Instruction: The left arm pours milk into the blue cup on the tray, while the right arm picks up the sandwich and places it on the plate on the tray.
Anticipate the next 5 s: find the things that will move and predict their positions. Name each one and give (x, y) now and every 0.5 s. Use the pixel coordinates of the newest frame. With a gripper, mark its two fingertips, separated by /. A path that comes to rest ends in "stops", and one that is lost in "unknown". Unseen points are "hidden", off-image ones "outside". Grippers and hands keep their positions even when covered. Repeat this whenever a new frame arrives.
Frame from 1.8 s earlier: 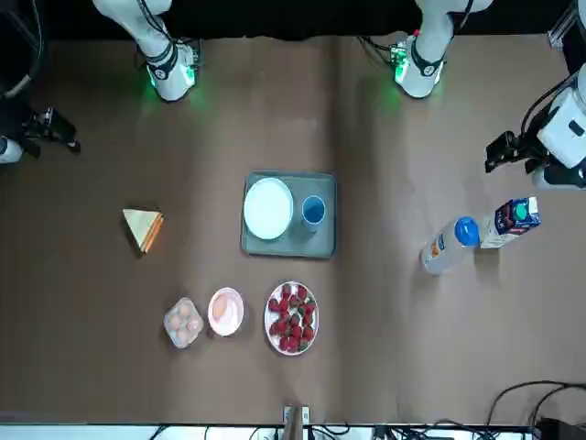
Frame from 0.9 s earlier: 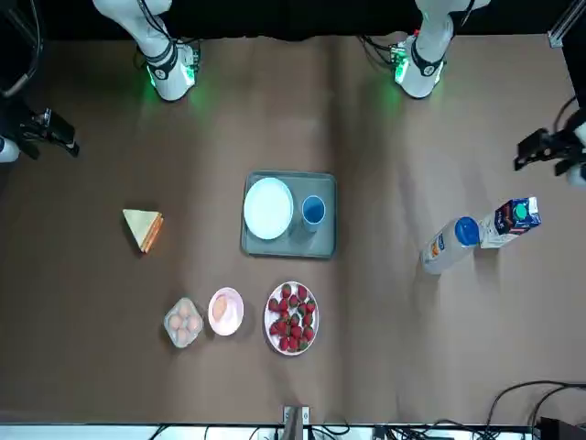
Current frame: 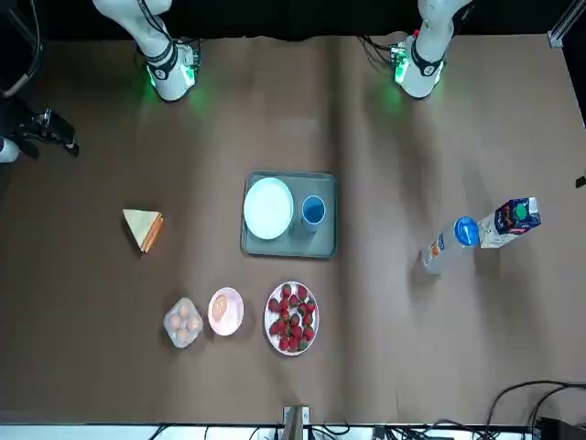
blue and white milk carton: (508, 223) (508, 223) (508, 223) (508, 223) (508, 223) (508, 223) (508, 223) (508, 225) (508, 227) (510, 222) (514, 202)
left gripper: (77, 156)/(73, 147) (80, 156)/(76, 146) (88, 151)/(85, 141) (90, 147)/(88, 138) (90, 146)/(87, 137) (101, 150)/(97, 140) (105, 210)/(122, 177) (109, 249)/(129, 209) (120, 258)/(136, 219) (130, 258)/(144, 221) (136, 256)/(149, 219)
right gripper: (576, 186)/(581, 179) (579, 194)/(583, 186) (569, 223)/(556, 197) (551, 235)/(538, 198) (532, 238)/(525, 198) (519, 242)/(513, 201) (511, 245)/(506, 205) (508, 246)/(504, 211) (508, 246)/(503, 214) (510, 241)/(504, 207) (514, 222)/(509, 184)

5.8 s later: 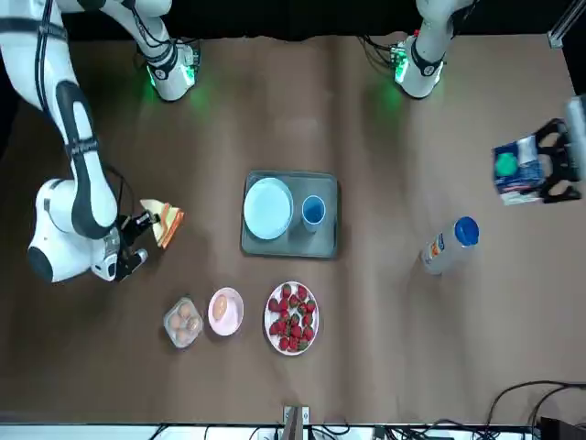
triangular sandwich: (163, 221) (219, 201) (258, 201) (269, 207) (269, 211) (270, 215) stops
blue and white milk carton: (520, 171) (443, 183) (391, 192) (366, 199) (356, 205) (345, 211) (350, 210) (358, 208) (410, 191) (487, 173) (508, 184)
left gripper: (146, 254)/(158, 217) (210, 237)/(219, 197) (251, 238)/(261, 198) (251, 247)/(264, 207) (235, 253)/(250, 212) (220, 259)/(236, 217) (174, 230)/(182, 200) (120, 192)/(118, 177) (96, 173)/(92, 163) (86, 169)/(83, 159) (86, 169)/(82, 159)
right gripper: (522, 193)/(517, 147) (450, 203)/(440, 164) (396, 209)/(383, 177) (370, 215)/(357, 185) (361, 220)/(348, 191) (352, 225)/(340, 198) (356, 226)/(343, 197) (363, 226)/(350, 194) (414, 210)/(403, 171) (493, 195)/(489, 152) (512, 206)/(509, 166)

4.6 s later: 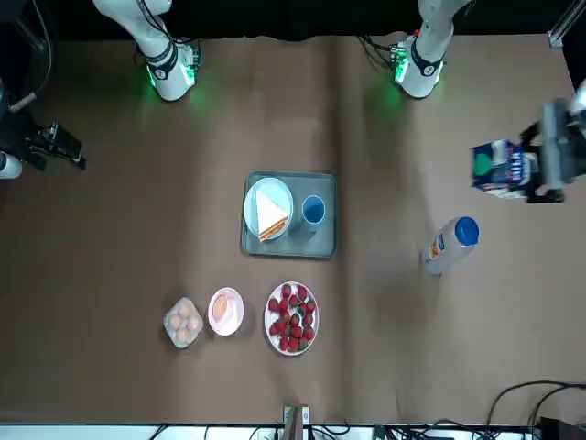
blue and white milk carton: (503, 170) (510, 187) (516, 205) (504, 212) (497, 213) stops
right gripper: (509, 192)/(506, 148) (512, 209)/(509, 170) (516, 227)/(512, 192) (504, 233)/(500, 200) (495, 236)/(492, 199) (497, 238)/(493, 194) (512, 236)/(506, 191) (547, 235)/(534, 192) (551, 240)/(539, 196) (500, 244)/(489, 203) (465, 224)/(456, 200)

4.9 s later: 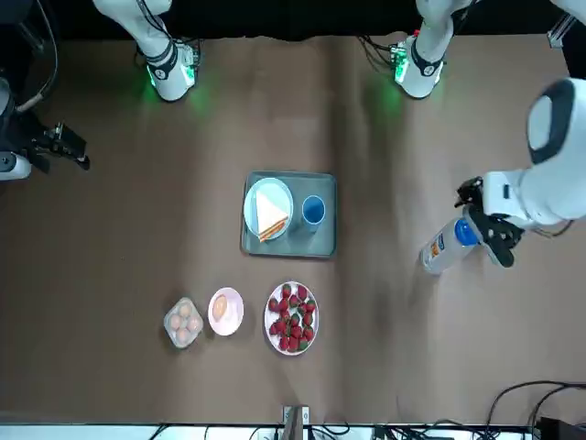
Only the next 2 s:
right gripper: (467, 229)/(456, 203) (461, 209)/(455, 191) (457, 202)/(454, 189) (468, 203)/(465, 190) (482, 193)/(478, 181)

